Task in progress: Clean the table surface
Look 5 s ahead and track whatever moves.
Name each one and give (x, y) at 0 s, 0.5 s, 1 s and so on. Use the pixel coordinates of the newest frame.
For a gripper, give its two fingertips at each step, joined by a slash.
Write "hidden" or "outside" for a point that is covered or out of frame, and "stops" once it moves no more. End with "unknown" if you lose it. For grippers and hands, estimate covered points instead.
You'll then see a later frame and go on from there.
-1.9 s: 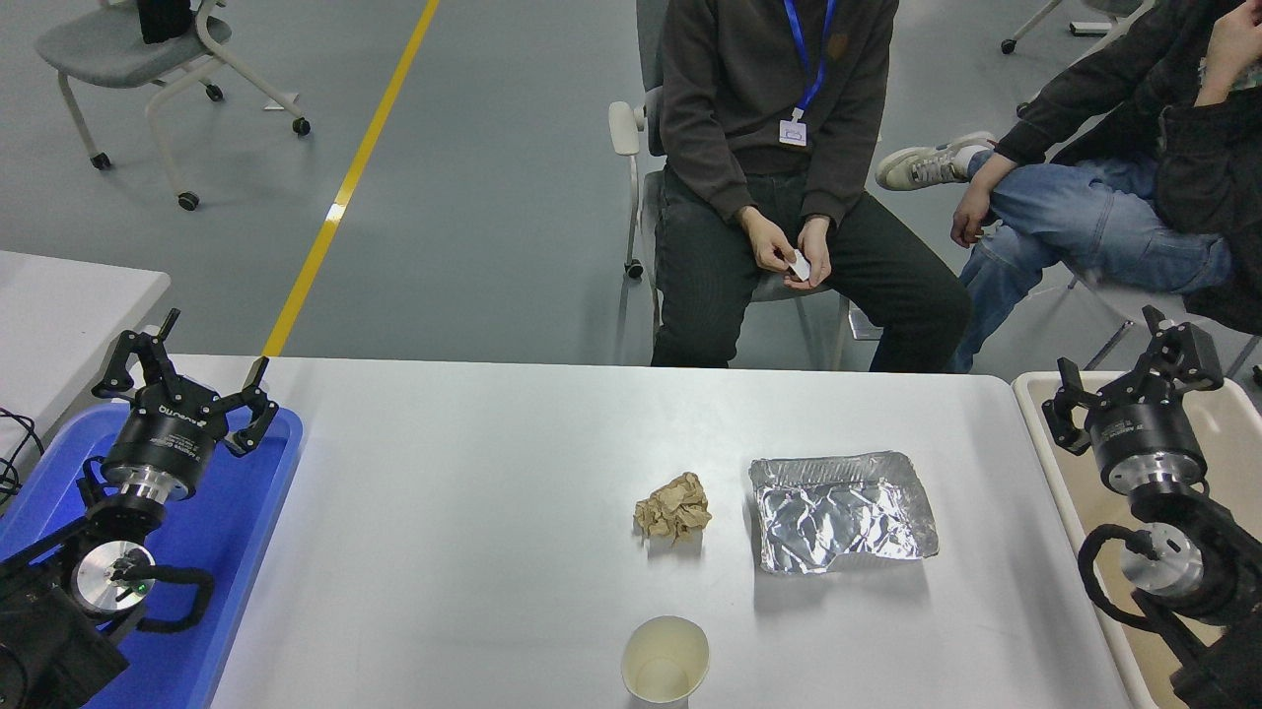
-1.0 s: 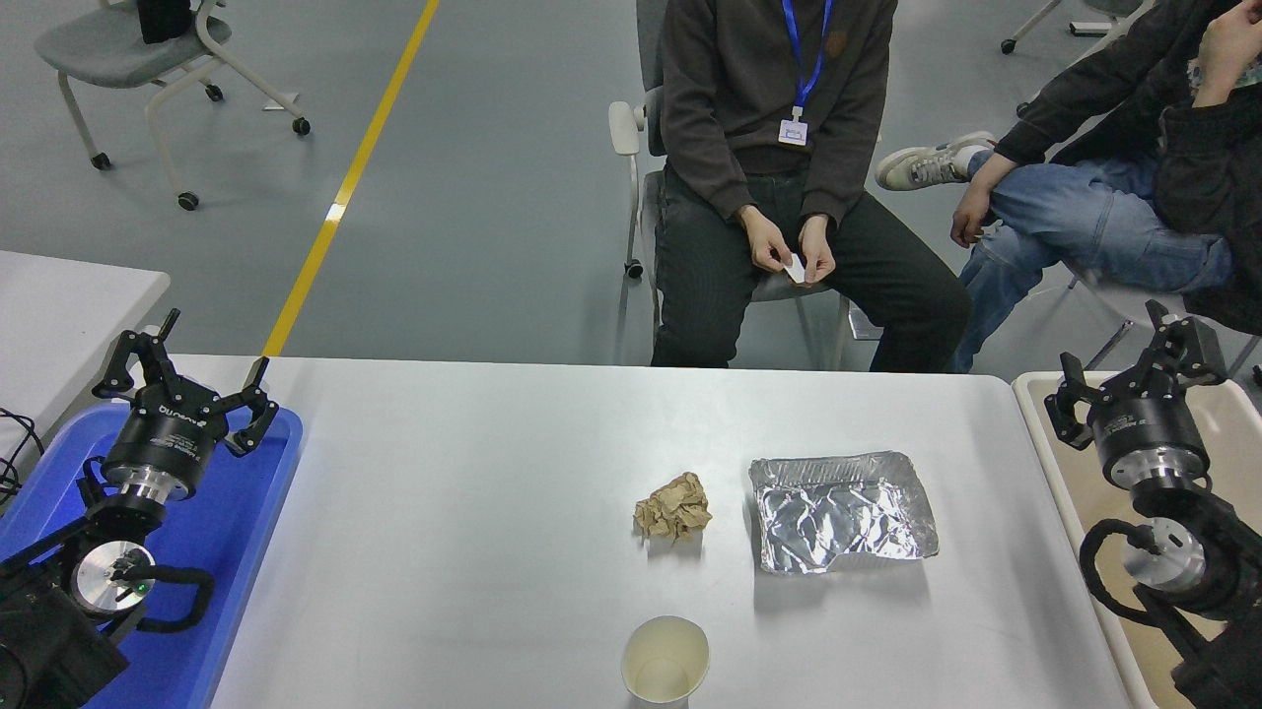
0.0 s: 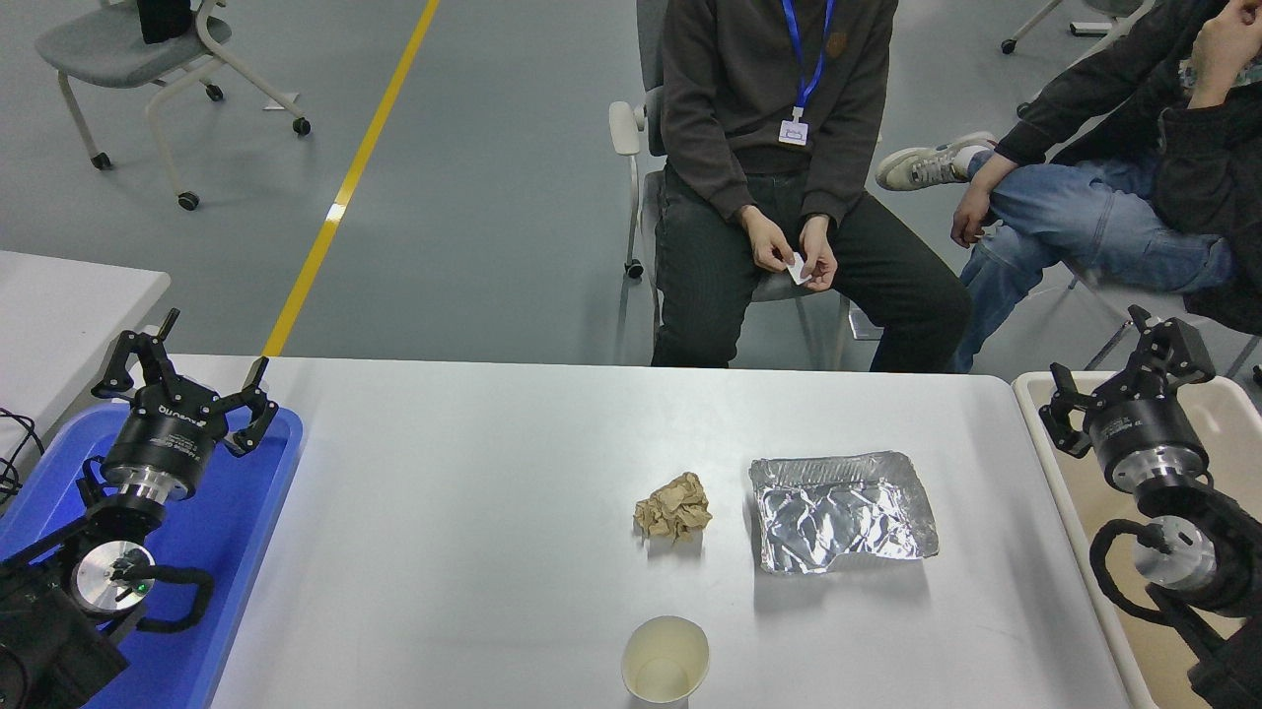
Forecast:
robot's right gripper: (1139, 306)/(1064, 358) (1132, 288)/(1064, 348) (1058, 272)/(1007, 341) (939, 308)/(940, 372) (821, 390)/(861, 421) (720, 519)/(775, 501) (693, 598)/(755, 560) (655, 674)/(719, 631) (654, 670)/(720, 628) (634, 663)/(701, 626) (645, 663)/(691, 636)

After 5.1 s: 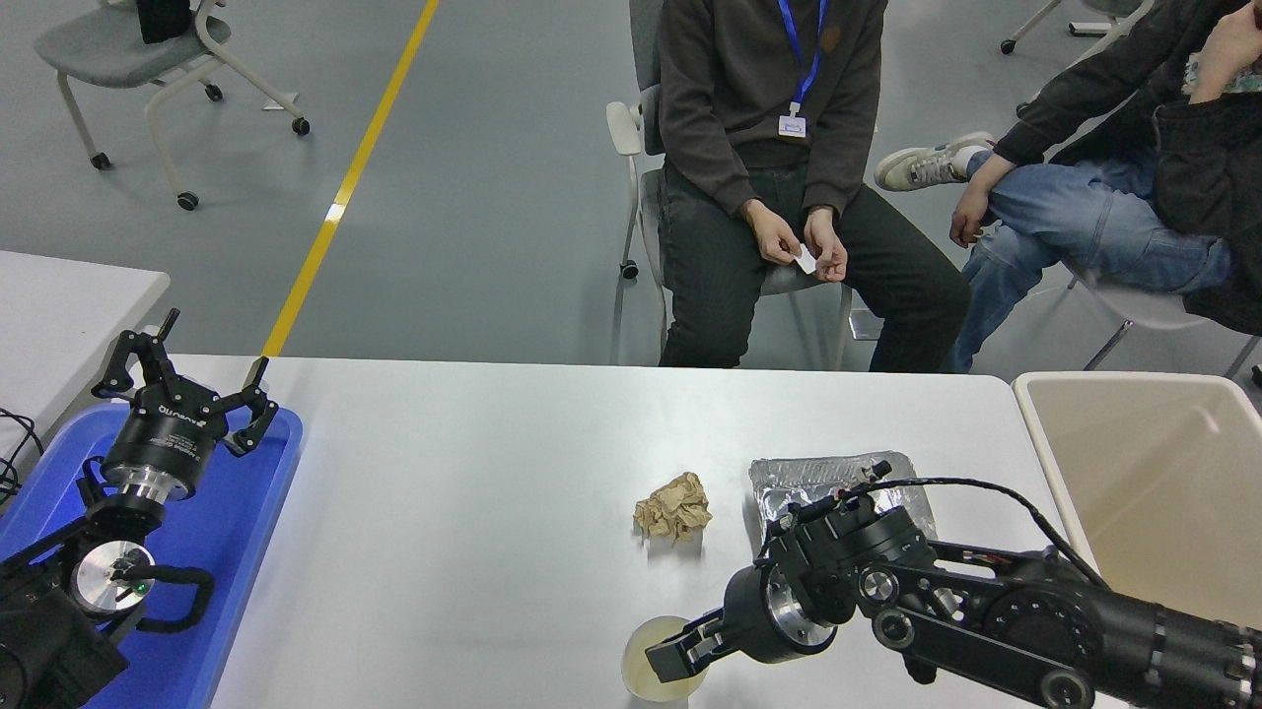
white paper cup: (665, 668) (665, 668) (678, 643) (696, 553) (725, 466) (777, 403) (901, 317) (981, 313) (1082, 345) (1163, 401) (1219, 448)
robot's right gripper: (656, 655)/(676, 643) (676, 647)/(676, 647) (688, 624)/(688, 624) (710, 529)/(710, 529) (737, 445)/(737, 445) (819, 366)/(819, 366) (932, 302)/(932, 302) (1026, 313)/(1026, 313) (1122, 351)/(1122, 351) (1205, 410)/(1205, 410) outside

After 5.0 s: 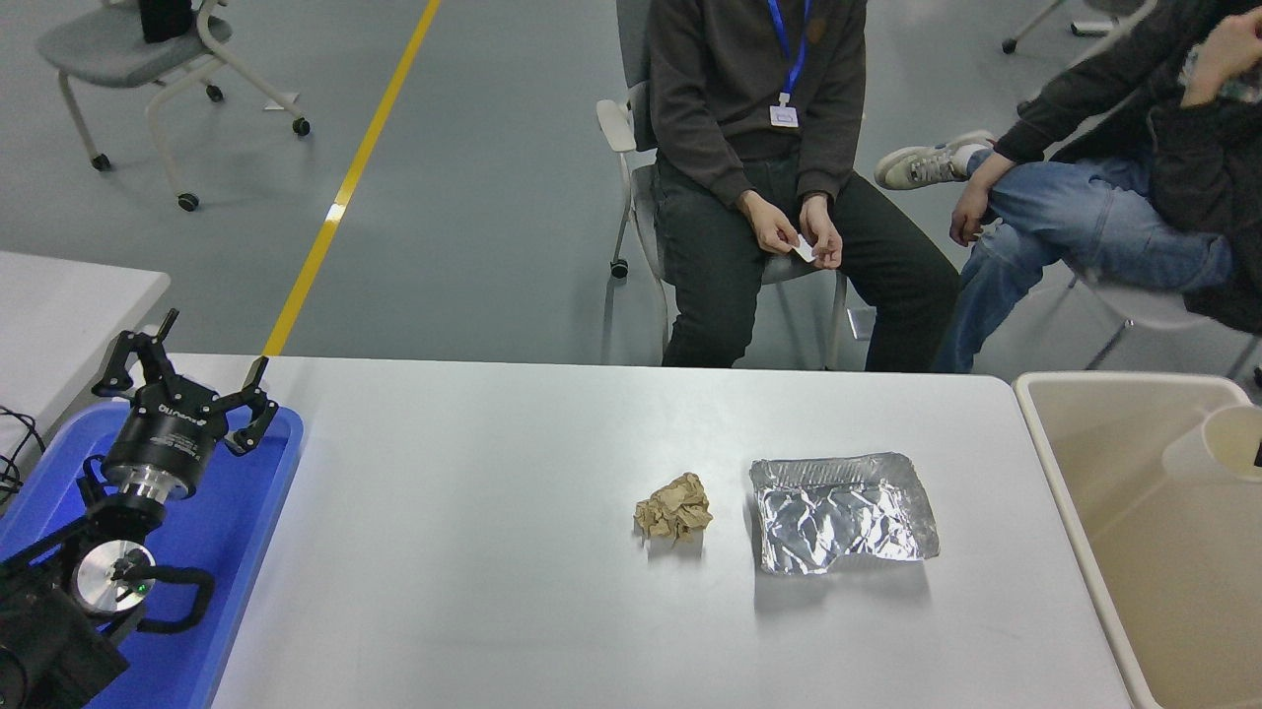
white paper cup: (1219, 447) (1235, 491) (1238, 521) (1221, 537) (1203, 563) hidden hidden hidden hidden hidden hidden
robot's right gripper: outside outside outside (1257, 530)/(1260, 531) (1216, 523)/outside (1224, 496)/outside (1247, 462)/outside (1245, 390)/outside (1211, 339)/(1209, 412) (1153, 303)/(1121, 375) (1124, 293)/(1066, 360)

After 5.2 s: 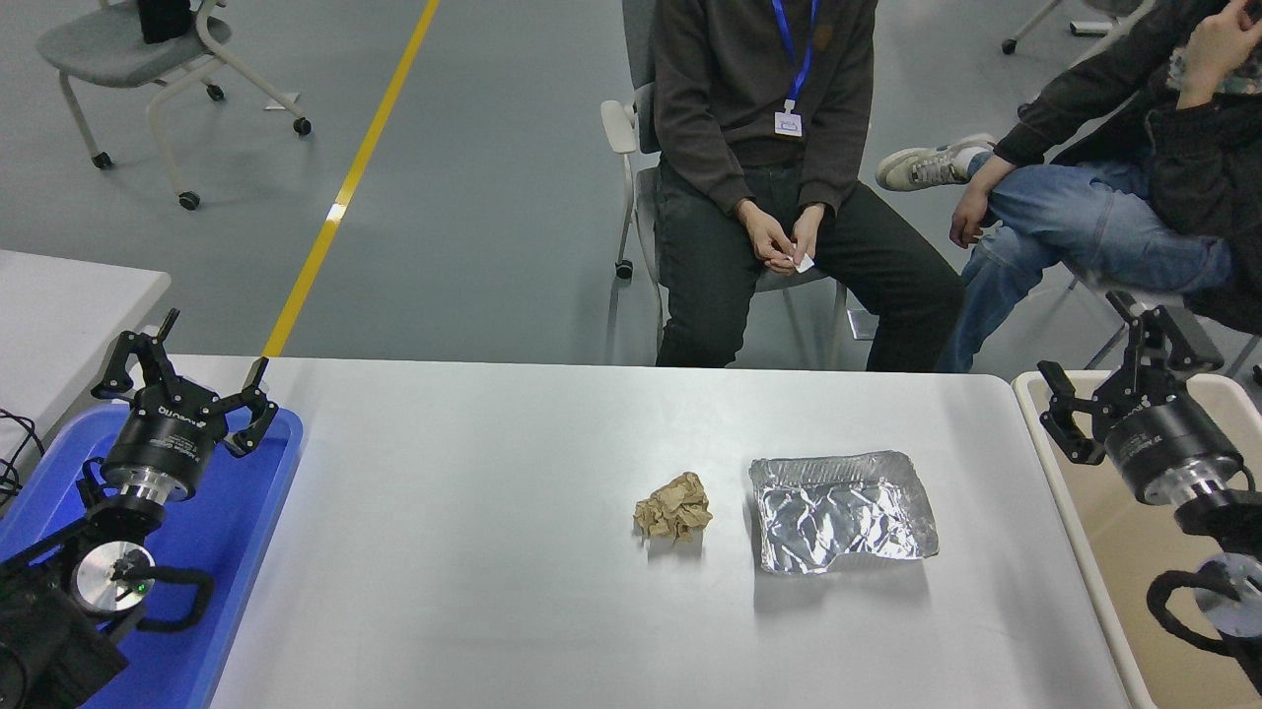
robot's right gripper: (1120, 286)/(1050, 350) (1098, 291)/(1019, 340) (1071, 286)/(994, 333) (1055, 288)/(987, 341) (1021, 272)/(969, 335) (954, 273)/(946, 344) (922, 282)/(950, 340) (875, 344)/(926, 379) (886, 406)/(952, 423) (899, 452)/(969, 461) (888, 494)/(957, 505)

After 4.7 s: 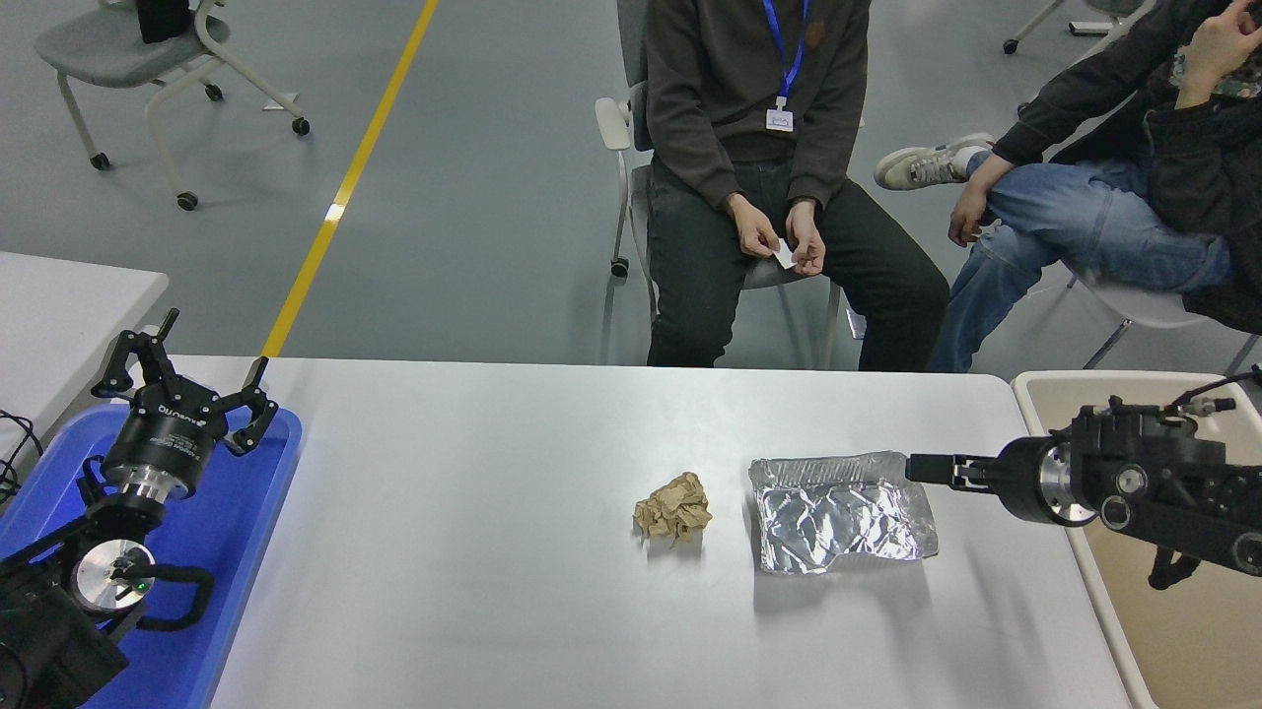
aluminum foil tray: (842, 512) (842, 512) (842, 512) (849, 503) (852, 490) (860, 440) (888, 385) (952, 337) (1045, 317) (1152, 336) (1233, 362)
robot's right gripper: (902, 471)/(972, 481) (883, 502)/(950, 513) (887, 511)/(945, 522) (911, 523)/(911, 523) (909, 516)/(909, 516) (917, 468)/(917, 468) (951, 404)/(951, 404) (1030, 358)/(1030, 358) (1125, 358)/(1125, 358) outside outside

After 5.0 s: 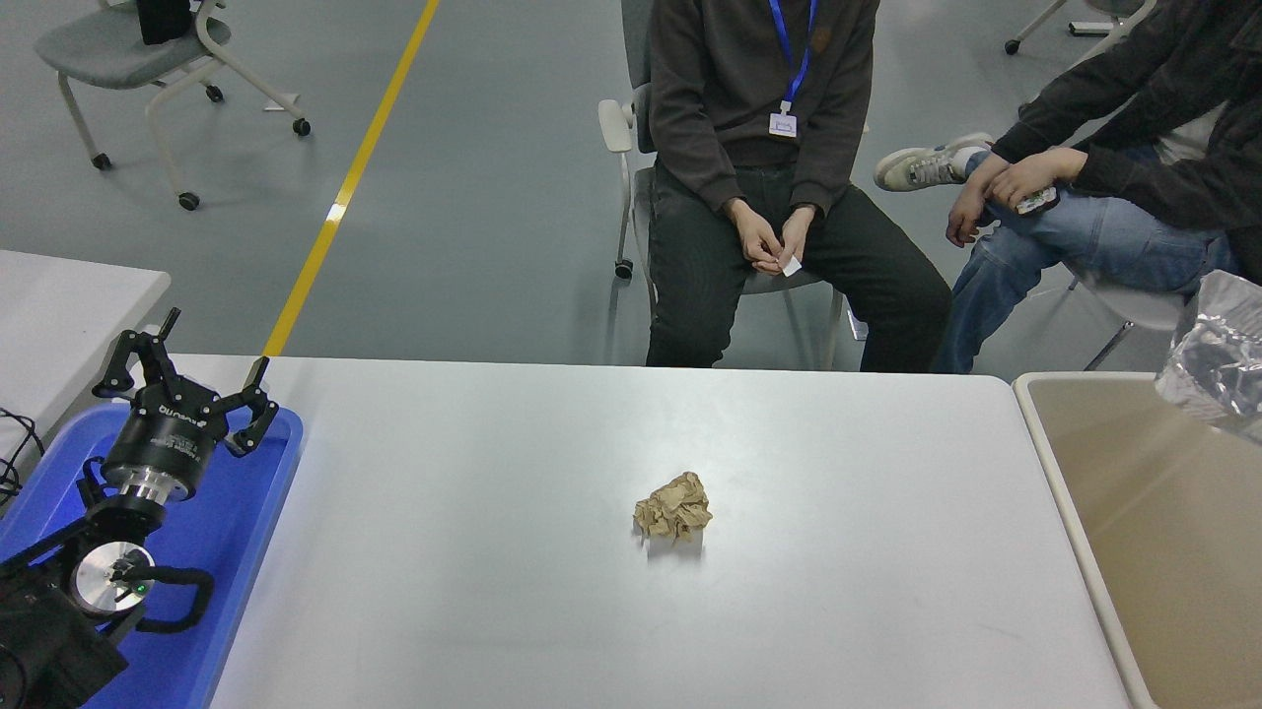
aluminum foil tray: (1234, 362) (1239, 411) (1239, 459) (1229, 493) (1209, 532) hidden hidden hidden hidden hidden hidden
robot's right gripper: outside outside outside outside outside outside outside outside outside outside/(1221, 395) (1124, 290)/(1068, 359)

